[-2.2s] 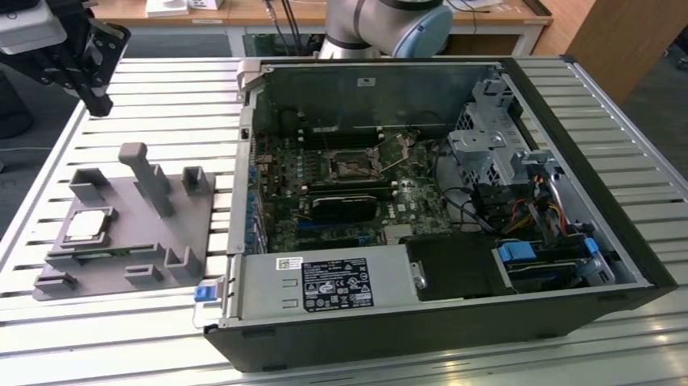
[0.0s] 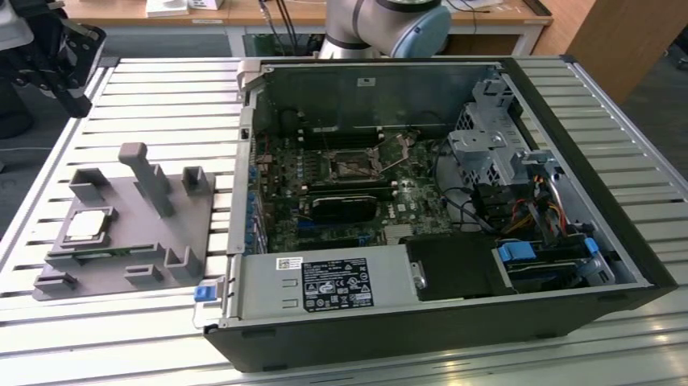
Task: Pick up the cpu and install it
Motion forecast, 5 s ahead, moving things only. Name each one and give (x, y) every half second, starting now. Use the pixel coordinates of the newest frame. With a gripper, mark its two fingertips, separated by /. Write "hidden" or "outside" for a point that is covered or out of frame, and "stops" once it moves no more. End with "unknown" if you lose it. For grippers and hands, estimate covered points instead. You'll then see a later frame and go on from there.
gripper: (89, 144)/(88, 144) (79, 145)/(79, 145) (67, 147)/(66, 147) (52, 149)/(51, 149) (34, 151)/(34, 151) (18, 153)/(17, 153) (3, 155)/(2, 155) outside outside stops

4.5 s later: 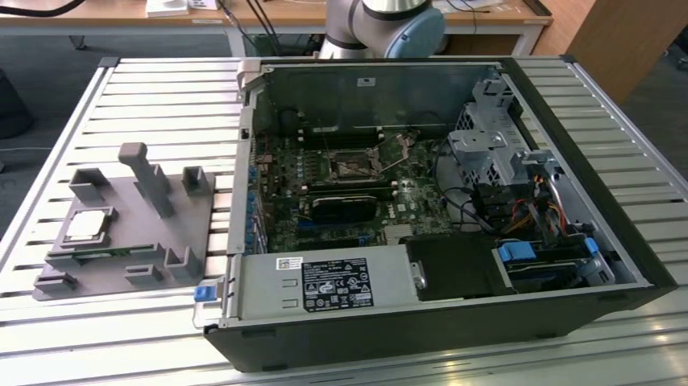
gripper: outside (1, 162)/(1, 162) (4, 164)/(3, 164) (7, 167)/(6, 167) (18, 168)/outside (27, 169)/outside (37, 172)/outside (44, 177)/outside (47, 180)/outside (49, 182)/outside (53, 186)/(3, 188)

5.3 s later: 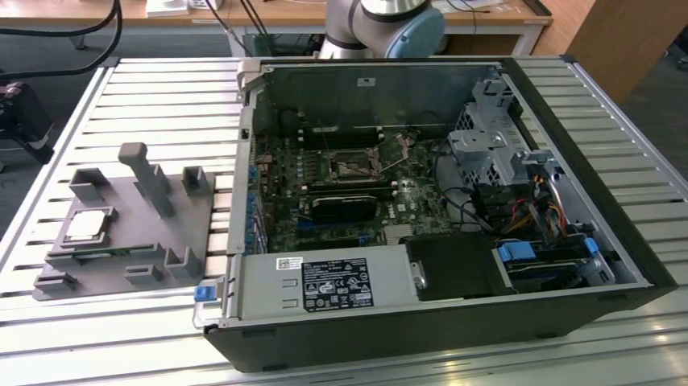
gripper: (56, 189)/(6, 191) (60, 195)/(10, 197) (62, 202)/(13, 203) (63, 204)/(14, 205) (64, 205)/(15, 206) (65, 206)/(16, 207) (66, 207)/(17, 208) (67, 208)/(19, 210) (68, 209)/(20, 211) stops

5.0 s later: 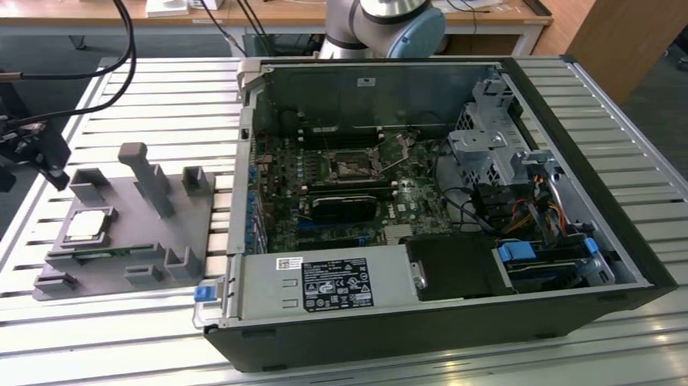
gripper: (71, 212)/(22, 214) (72, 214)/(24, 216) (73, 215)/(25, 217) (74, 216)/(26, 218) (77, 217)/(29, 219) (80, 219)/(33, 221) (82, 221)/(35, 224) (84, 223)/(37, 225) (86, 224)/(40, 227) (92, 227)/(47, 229) (97, 230)/(52, 232)

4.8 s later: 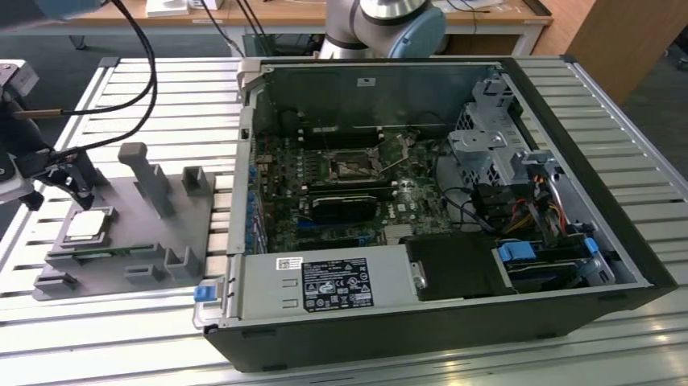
gripper: (95, 228)/(50, 231) (98, 232)/(53, 235) (100, 235)/(56, 238) (103, 238)/(59, 240) (106, 240)/(63, 243) (109, 241)/(66, 245) (111, 243)/(69, 247) (114, 245)/(73, 249) stops

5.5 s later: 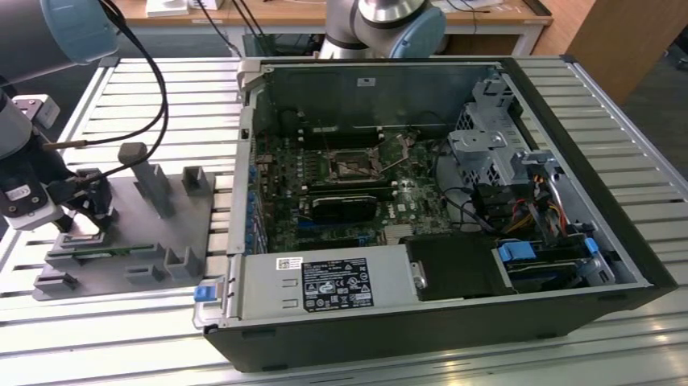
silver square CPU: (86, 224) (85, 223) (83, 221) (81, 219) (79, 216) (76, 213) (74, 211) (72, 209) (70, 207) (68, 204) (66, 202)
gripper: (110, 247)/(79, 250) (110, 247)/(79, 250) (108, 245)/(78, 248) (106, 243)/(75, 246) (103, 240)/(72, 243) (101, 238)/(70, 241) (99, 236)/(67, 239) (98, 234)/(66, 237) (96, 232)/(64, 235) stops

